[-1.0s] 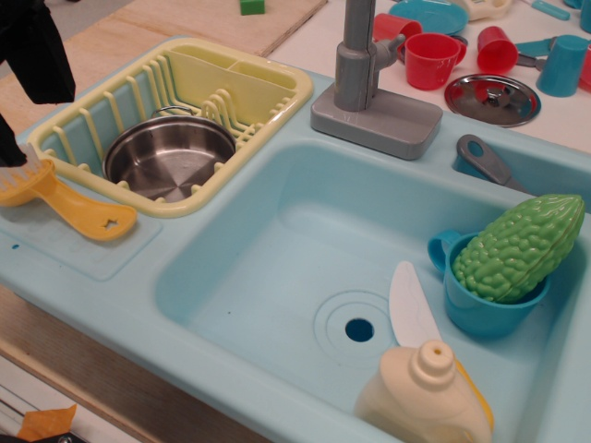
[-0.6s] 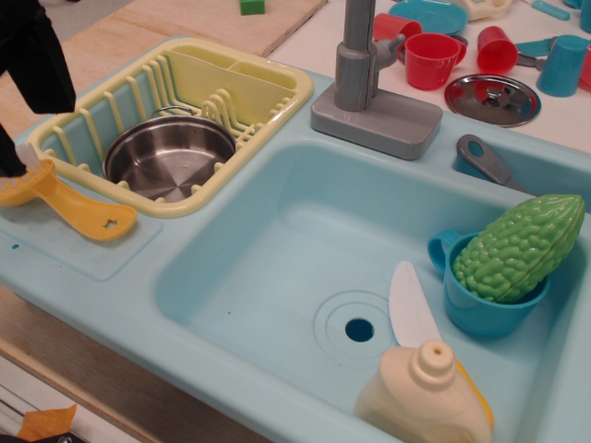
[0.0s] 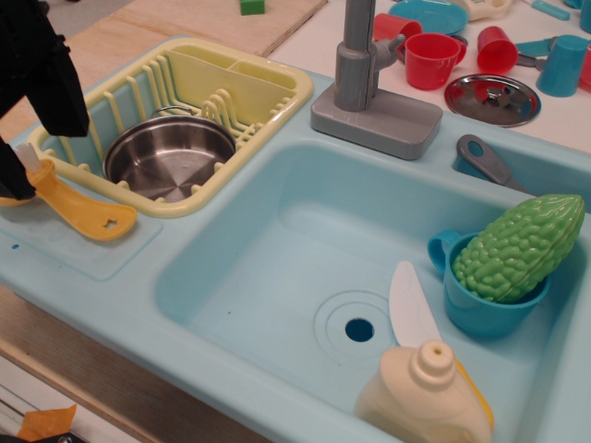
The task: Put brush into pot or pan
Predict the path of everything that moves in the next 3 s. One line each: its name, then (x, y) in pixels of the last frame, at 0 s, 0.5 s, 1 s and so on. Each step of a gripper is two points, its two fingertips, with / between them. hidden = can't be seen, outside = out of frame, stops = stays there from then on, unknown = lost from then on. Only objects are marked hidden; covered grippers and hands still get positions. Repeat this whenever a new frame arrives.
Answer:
yellow dish brush: (61, 197) (61, 197) (63, 197) (56, 181) (61, 177) (93, 146) (127, 117)
black robot gripper: (26, 195)/(75, 132) (35, 217)/(82, 156) (45, 224)/(86, 171) (59, 205)/(82, 174) (67, 200)/(88, 174) (99, 169)/(120, 144) (132, 138)/(153, 114)

